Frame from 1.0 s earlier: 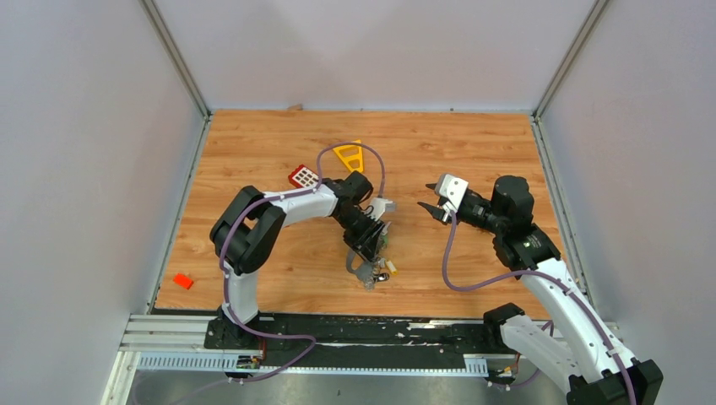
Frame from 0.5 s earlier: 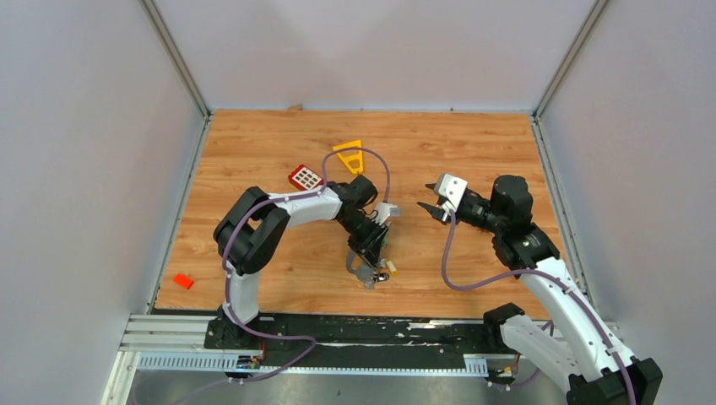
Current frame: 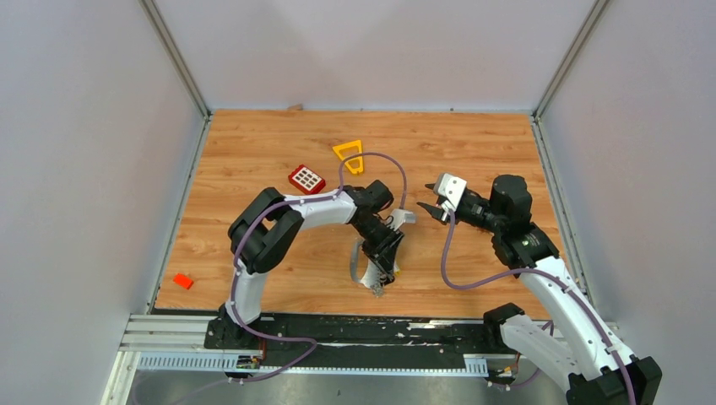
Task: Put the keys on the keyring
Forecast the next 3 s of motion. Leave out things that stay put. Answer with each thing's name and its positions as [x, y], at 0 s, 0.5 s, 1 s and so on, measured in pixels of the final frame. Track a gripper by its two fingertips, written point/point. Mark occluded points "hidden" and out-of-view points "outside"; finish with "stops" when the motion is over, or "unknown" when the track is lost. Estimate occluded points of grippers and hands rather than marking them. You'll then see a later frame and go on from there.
robot's left gripper: [387, 272]/[391, 275] [375, 242]/[383, 255] [327, 186]/[346, 204] [279, 163]/[309, 178] [264, 169]/[295, 182] stops
robot's right gripper: [418, 202]/[424, 187] [418, 202]/[426, 185] [421, 196]/[445, 165] [430, 184]/[462, 161] [437, 188]/[471, 167] stops

